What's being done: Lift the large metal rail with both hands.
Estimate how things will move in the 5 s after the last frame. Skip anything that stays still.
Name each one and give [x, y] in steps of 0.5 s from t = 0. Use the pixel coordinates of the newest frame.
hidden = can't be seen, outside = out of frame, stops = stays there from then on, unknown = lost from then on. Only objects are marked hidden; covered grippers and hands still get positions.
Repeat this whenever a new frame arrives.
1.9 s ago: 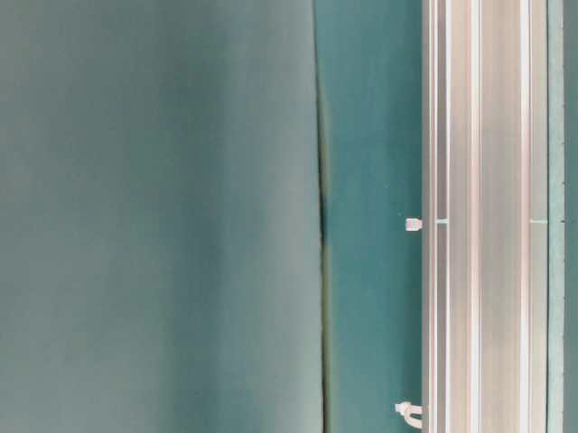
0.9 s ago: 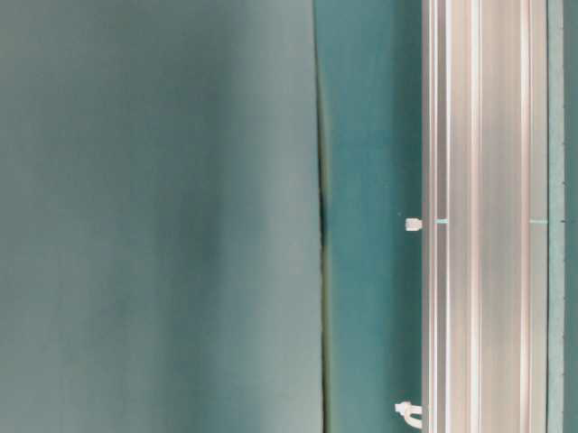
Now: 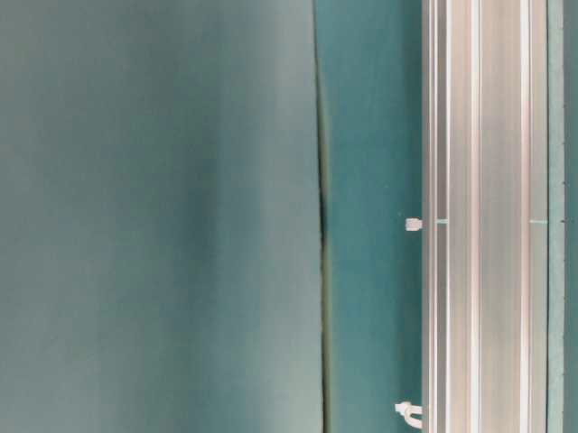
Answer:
large silver metal rail: [484, 221] [484, 221] [484, 221] [484, 221] [484, 221] [484, 221] [484, 221] [424, 215] [279, 221] [150, 223] [48, 214]

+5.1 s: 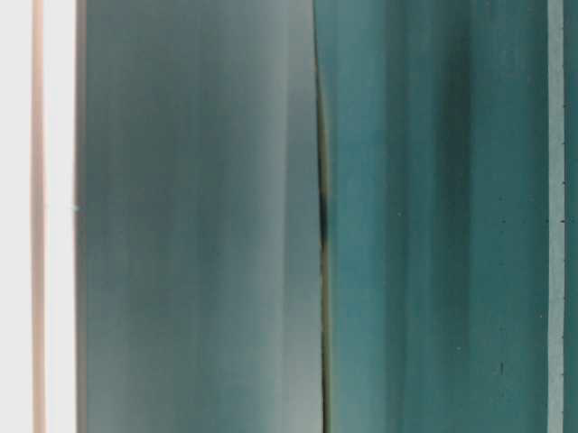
large silver metal rail: [33, 212] hidden hidden hidden hidden [45, 205] [200, 213] [313, 220] [366, 214] [429, 223] [473, 225]

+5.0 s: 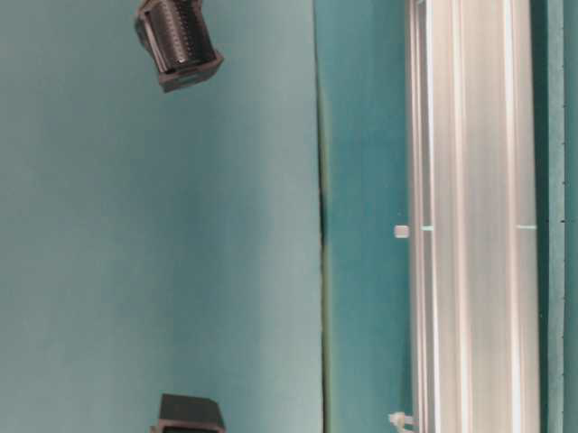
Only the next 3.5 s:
large silver metal rail: [473, 225] [484, 222] [485, 225] [483, 223] stops

